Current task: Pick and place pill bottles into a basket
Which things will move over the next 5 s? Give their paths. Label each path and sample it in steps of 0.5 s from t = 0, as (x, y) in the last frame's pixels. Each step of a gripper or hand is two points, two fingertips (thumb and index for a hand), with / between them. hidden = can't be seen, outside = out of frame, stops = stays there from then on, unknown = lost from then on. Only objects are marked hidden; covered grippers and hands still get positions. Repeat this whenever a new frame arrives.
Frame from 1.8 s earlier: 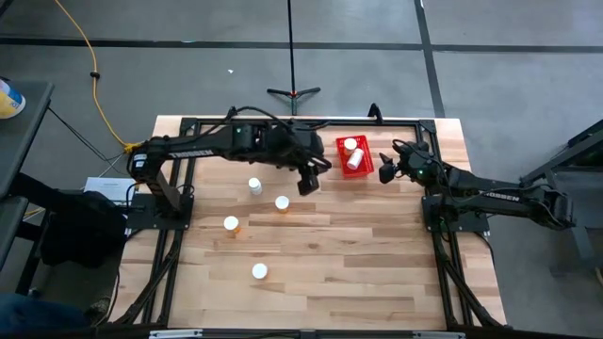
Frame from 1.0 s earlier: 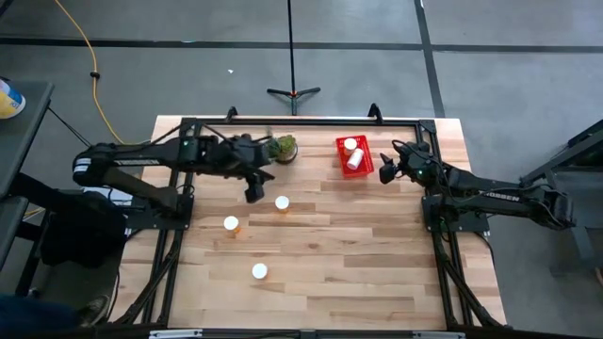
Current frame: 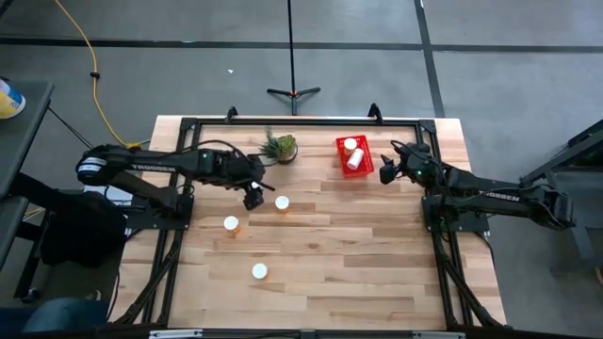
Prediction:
white pill bottle: (255, 186) hidden hidden hidden hidden (258, 186) (259, 186) (260, 186) (261, 186) (262, 187) (269, 185)
robot's left gripper: (253, 171)/(263, 190) (255, 177)/(260, 197) (253, 177)/(260, 197) (255, 178)/(262, 197) (251, 176)/(259, 195) (254, 176)/(264, 194) (253, 178)/(261, 193) (258, 180)/(265, 191) (261, 179)/(268, 193) (262, 180)/(268, 193) (267, 182)/(272, 192)

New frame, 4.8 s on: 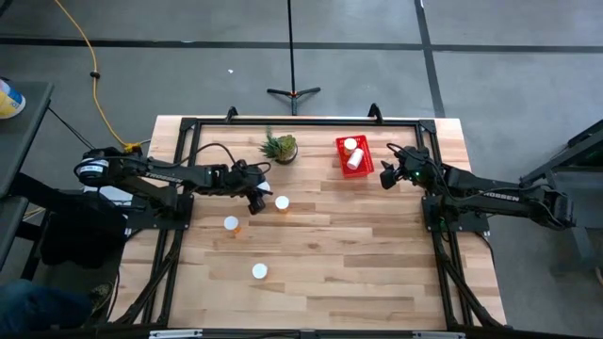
white pill bottle: (263, 187) (277, 181) (300, 162) (334, 162) (348, 163) (349, 164) (348, 167) stops
robot's left gripper: (263, 182)/(268, 191) (277, 174)/(282, 184) (298, 155)/(304, 165) (338, 152)/(343, 163) (348, 157)/(352, 168) (349, 155)/(352, 166) (348, 162)/(351, 173) (348, 160)/(351, 174) (341, 157)/(345, 171) (305, 169)/(309, 184) (254, 189)/(261, 203)

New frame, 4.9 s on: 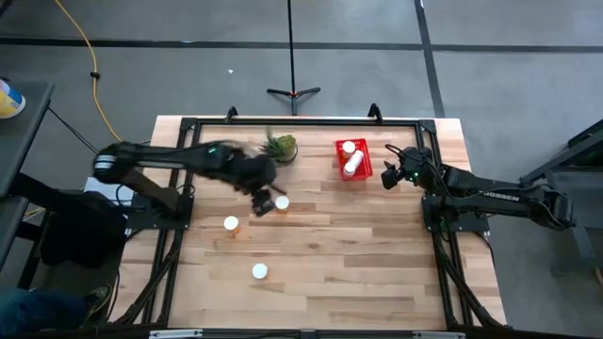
orange pill bottle with white cap: (232, 225) hidden hidden hidden hidden hidden hidden hidden hidden hidden (279, 184)
hand on the left: outside outside outside outside outside outside outside outside outside (31, 306)/(26, 326) (15, 313)/(19, 330)
robot's left gripper: (265, 183)/(272, 196) (233, 210)/(238, 228) (221, 210)/(227, 233) (226, 208)/(231, 232) (231, 212)/(234, 235) (233, 213)/(236, 235) (233, 216)/(236, 233) (233, 217)/(236, 232) (236, 220)/(238, 235) (245, 211)/(248, 226) (263, 187)/(266, 201)

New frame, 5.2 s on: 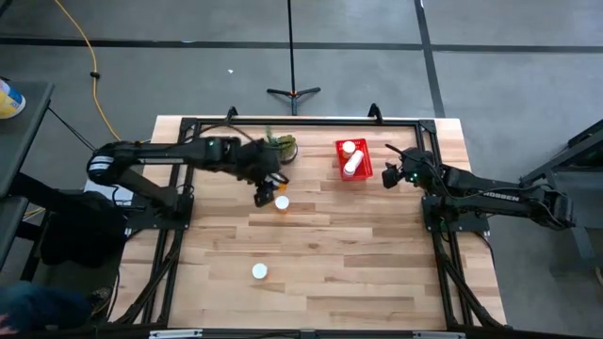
orange pill bottle with white cap: (279, 184) (304, 178) (315, 174) (317, 173) (315, 173) (314, 171) (315, 169) (320, 150) stops
hand on the left: (8, 316)/(16, 331) (8, 319)/(23, 325) (3, 313)/(8, 320) outside (15, 325)/(33, 330) (11, 324)/(27, 329) outside outside (43, 319)/(63, 309) (42, 315)/(69, 285) (38, 308)/(65, 281)
hand on the right: outside outside outside outside outside outside outside outside outside (369, 334)/(360, 312) (347, 335)/(334, 313)
robot's left gripper: (274, 174)/(278, 189) (301, 168)/(304, 183) (312, 162)/(316, 177) (312, 160)/(316, 175) (311, 160)/(316, 175) (312, 160)/(316, 175) (313, 163)/(316, 172) (304, 166)/(306, 176) (282, 167)/(287, 183) (277, 157)/(284, 171) (264, 149)/(273, 161)
robot's right gripper: (386, 163)/(398, 158) (365, 164)/(371, 155) (352, 179)/(354, 163) (327, 179)/(330, 160) (314, 182)/(316, 163) (310, 181)/(312, 163) (309, 180)/(312, 162) (315, 165)/(322, 151) (321, 135)/(330, 122) (328, 141)/(325, 124) (327, 148)/(317, 134)

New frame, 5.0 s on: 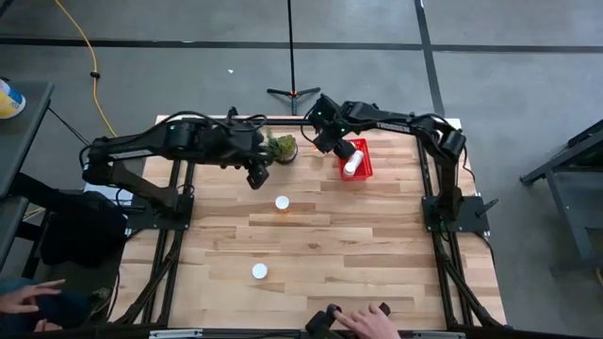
orange pill bottle with white cap: (320, 147) hidden hidden hidden hidden hidden hidden hidden hidden hidden (322, 166)
hand on the right: (347, 335)/(334, 313) (343, 334)/(330, 312) (339, 333)/(326, 312) (335, 331)/(322, 312) (337, 332)/(325, 313) (338, 333)/(327, 316) (339, 336)/(326, 328) (346, 337)/(336, 334) (362, 337)/(357, 332) outside outside
robot's right gripper: (327, 148)/(317, 134) (328, 154)/(315, 143) (326, 152)/(313, 142) (326, 154)/(313, 144) (326, 154)/(314, 144) (326, 156)/(317, 148) (327, 165)/(319, 158) (321, 176)/(313, 168) (323, 180)/(316, 172) (320, 179)/(315, 171) (320, 176)/(316, 168)

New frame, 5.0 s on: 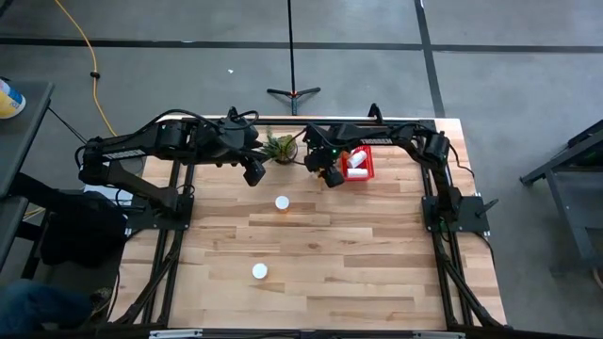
orange pill bottle with white cap: (322, 166) (319, 165) (315, 162) (316, 155) (323, 147) (339, 149) (349, 148) (348, 152) (348, 148) (350, 149) (353, 149)
robot's right gripper: (320, 176)/(316, 168) (319, 174)/(316, 166) (311, 169)/(310, 161) (308, 168)/(309, 161) (317, 149)/(318, 143) (331, 148)/(333, 143) (345, 150)/(347, 144) (341, 148)/(344, 142) (344, 151)/(349, 146) (350, 155)/(356, 149) (355, 153)/(361, 147)

